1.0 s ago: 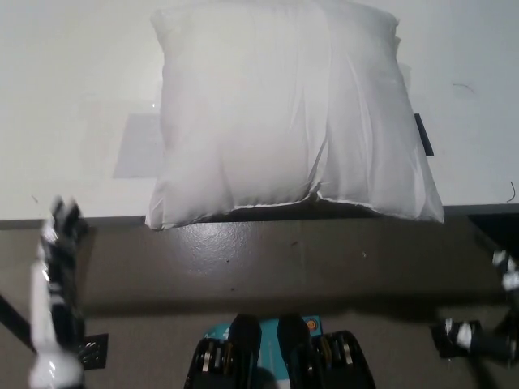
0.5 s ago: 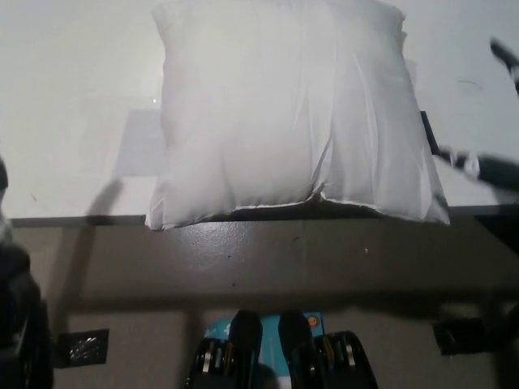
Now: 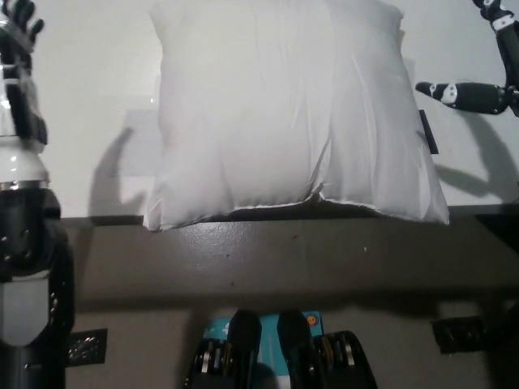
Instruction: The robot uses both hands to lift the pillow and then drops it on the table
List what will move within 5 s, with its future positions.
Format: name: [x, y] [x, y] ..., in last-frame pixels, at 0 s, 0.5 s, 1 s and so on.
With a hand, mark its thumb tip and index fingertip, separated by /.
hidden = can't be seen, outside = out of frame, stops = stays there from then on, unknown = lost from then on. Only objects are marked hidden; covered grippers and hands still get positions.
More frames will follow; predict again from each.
white pillow: [285, 105] [285, 105] [284, 102] [285, 99] [281, 95] [280, 96] [295, 56] [307, 0] [323, 0] [295, 114] [290, 118]
left robot hand: [13, 58]/[8, 0] [83, 74]/[84, 54] [133, 80]/[136, 68] [164, 63]/[165, 62] [172, 80]/[175, 86] [179, 86]/[184, 96] [175, 43]/[181, 52] [159, 0]/[168, 0] [191, 0]/[198, 0] [182, 110]/[178, 102] [166, 137]/[165, 120]
right robot hand: [416, 87]/[465, 0] [384, 92]/[431, 4] [363, 101]/[409, 67] [356, 102]/[403, 83] [343, 98]/[389, 89] [345, 115]/[381, 100] [359, 51]/[408, 30] [387, 0]/[448, 0] [408, 0]/[465, 0] [359, 126]/[404, 107] [364, 125]/[407, 100]

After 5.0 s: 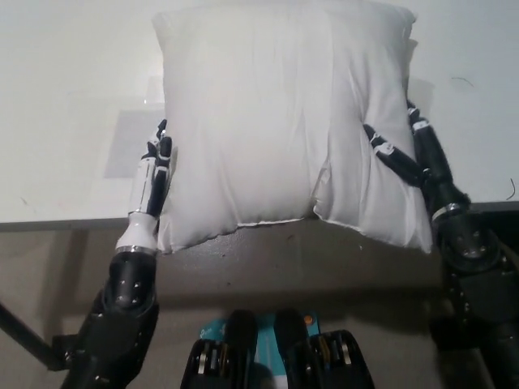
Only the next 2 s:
white pillow: [290, 118] [301, 114] [298, 118] stops
left robot hand: [166, 137]/[165, 120] [114, 156]/[108, 113] [58, 218]/[54, 148] [79, 302]/[81, 246] [97, 306]/[104, 259]
right robot hand: [364, 125]/[407, 100] [411, 116]/[463, 36] [465, 203]/[513, 127] [434, 351]/[483, 271] [428, 384]/[468, 301]

